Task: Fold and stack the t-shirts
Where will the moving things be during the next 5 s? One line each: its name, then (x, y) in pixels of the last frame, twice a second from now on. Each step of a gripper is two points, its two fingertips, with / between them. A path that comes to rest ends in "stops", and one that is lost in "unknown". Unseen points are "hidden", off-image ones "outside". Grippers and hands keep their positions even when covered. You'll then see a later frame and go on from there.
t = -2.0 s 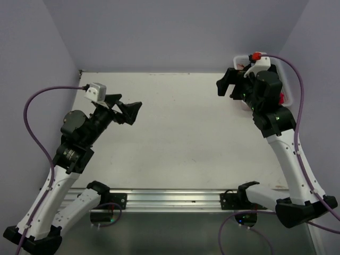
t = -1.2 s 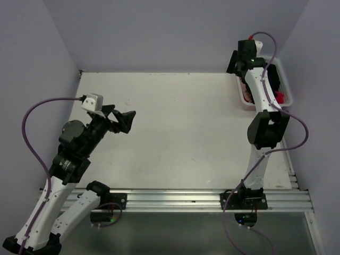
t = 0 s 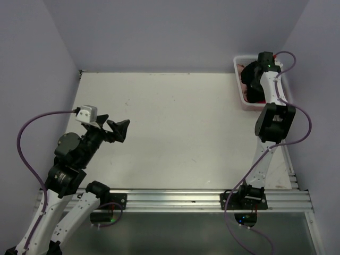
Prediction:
black t-shirt: (260, 82) (260, 80) (259, 76) (251, 70) (233, 67) (202, 72) (182, 80) (177, 95) (171, 109) (165, 117) (165, 121)
robot's left gripper: (109, 114)/(129, 119) (112, 115)/(131, 121) (115, 116)/(134, 121) (116, 116)/(135, 121) (116, 115)/(134, 120) (113, 114)/(131, 119) (112, 114)/(130, 120) (109, 114)/(128, 119) (110, 114)/(129, 119) (110, 114)/(129, 119) (121, 112)/(139, 119)
robot's right gripper: (258, 92)/(258, 92) (261, 77)/(261, 78) (260, 59)/(261, 59) (261, 37)/(261, 37) (251, 20)/(251, 20) (215, 10)/(216, 10) (174, 50)/(174, 50) (170, 90)/(170, 90) (166, 114)/(166, 113) (153, 143)/(159, 133) (171, 103)/(189, 95)

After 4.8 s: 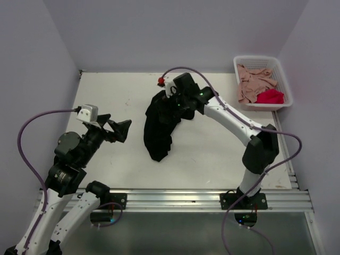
black t-shirt: (165, 121) (165, 121) (165, 121) (165, 121) (165, 121) (165, 121) (164, 124) (155, 132) (147, 139) stops
robot's left gripper: (112, 114)/(131, 119) (142, 116)/(158, 125) (169, 117)/(182, 130) (163, 115)/(176, 125) (165, 119)/(170, 122) (166, 123)/(168, 125) (158, 116)/(158, 116) (125, 122)/(125, 122) (110, 133)/(112, 132) (108, 135)/(110, 134) (107, 135)/(109, 135)
robot's right gripper: (160, 121)/(172, 110) (192, 102)/(213, 98) (198, 108)/(219, 105) (203, 109)/(225, 105) (204, 111)/(225, 107) (205, 111)/(226, 108) (206, 112)/(226, 109) (198, 117)/(218, 113) (180, 123)/(196, 118) (178, 121)/(189, 118) (176, 129)/(184, 128)

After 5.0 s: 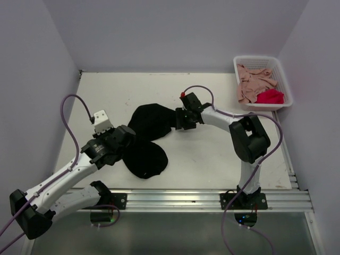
black t-shirt: (147, 139) (147, 139) (147, 139) (147, 139) (147, 139) (147, 139) (153, 138) (180, 135) (190, 134) (190, 134) (188, 136)
robot's left gripper: (107, 135)/(108, 135) (107, 136)/(109, 135) (109, 137)/(110, 136) (109, 137)/(110, 136) (109, 138)/(110, 137) (109, 138)/(110, 137) (112, 139)/(113, 139) (138, 141)/(141, 141) (153, 142)/(164, 146) (157, 144)/(160, 145) (149, 134)/(149, 134)
robot's right gripper: (176, 129)/(184, 129) (175, 126)/(183, 126) (180, 123)/(186, 123) (178, 121)/(183, 121) (179, 126)/(184, 127) (179, 124)/(181, 125) (190, 121)/(190, 121) (219, 83)/(219, 83) (218, 92)/(218, 92) (217, 97)/(217, 97) (217, 99)/(217, 99)

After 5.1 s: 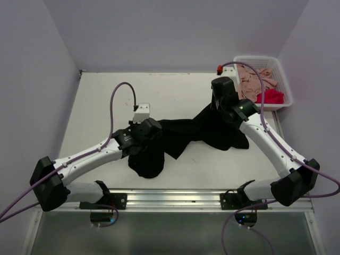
black t-shirt: (186, 136) (167, 133) (161, 133) (175, 136) (186, 138) (182, 136) stops
robot's left gripper: (140, 130)/(141, 130) (111, 121)/(111, 120) (98, 93)/(99, 93) (126, 113)/(127, 113) (136, 133)/(136, 133) (147, 104)/(148, 104) (150, 99)/(162, 101) (146, 96)/(162, 99) (163, 121)/(167, 123) (158, 121)/(162, 123) (160, 123)/(163, 123)
robot's right gripper: (217, 99)/(217, 99) (218, 101)/(218, 101) (227, 98)/(227, 98) (249, 96)/(249, 96) (251, 98)/(251, 98) (247, 101)/(247, 101) (244, 103)/(244, 103) (240, 107)/(240, 107) (237, 107)/(237, 107) stops

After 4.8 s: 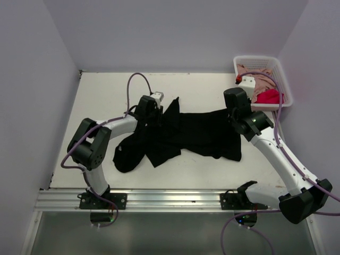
black t-shirt: (181, 136) (181, 136) (181, 136) (181, 136) (181, 136) (175, 128) (162, 124) (162, 121) (170, 120) (163, 120) (167, 129)
robot's left gripper: (159, 121)/(163, 122) (161, 122)/(164, 123) (163, 117)/(166, 117) (164, 118)/(165, 118) (162, 111)/(162, 111) (134, 76)/(134, 76) (103, 70)/(103, 70) (85, 63)/(85, 63) (77, 52)/(77, 52) (57, 48)/(57, 48) (41, 56)/(41, 56)
robot's right gripper: (237, 107)/(237, 107) (237, 107)/(237, 107) (237, 107)/(237, 107) (237, 107)/(237, 107) (238, 107)/(238, 107) (238, 107)/(238, 107) (245, 102)/(245, 102) (256, 79)/(256, 79) (275, 68)/(275, 68) (293, 62)/(293, 62) (299, 60)/(299, 60)

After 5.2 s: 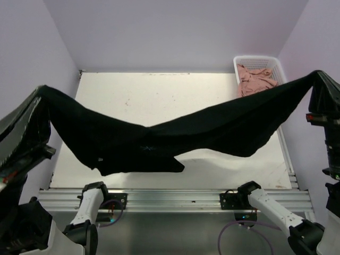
black t-shirt: (172, 135) (178, 172) (173, 155) (167, 118) (156, 109) (159, 148) (165, 147) (158, 120) (158, 112) (158, 118) (158, 155)
robot's left gripper: (40, 85)/(40, 85) (50, 134)/(50, 134) (48, 56)/(48, 56) (79, 50)/(79, 50) (9, 121)/(9, 121) (38, 66)/(38, 66) (84, 79)/(84, 79) (85, 81)/(85, 81) (90, 82)/(90, 82) (39, 70)/(39, 70) (16, 97)/(16, 97)
robot's right gripper: (319, 67)/(319, 67) outside (315, 55)/(315, 55) (243, 62)/(243, 62) outside (312, 60)/(312, 60) (226, 77)/(226, 77) (221, 78)/(221, 78) (221, 78)/(221, 78) (292, 69)/(292, 69) (312, 65)/(312, 65)

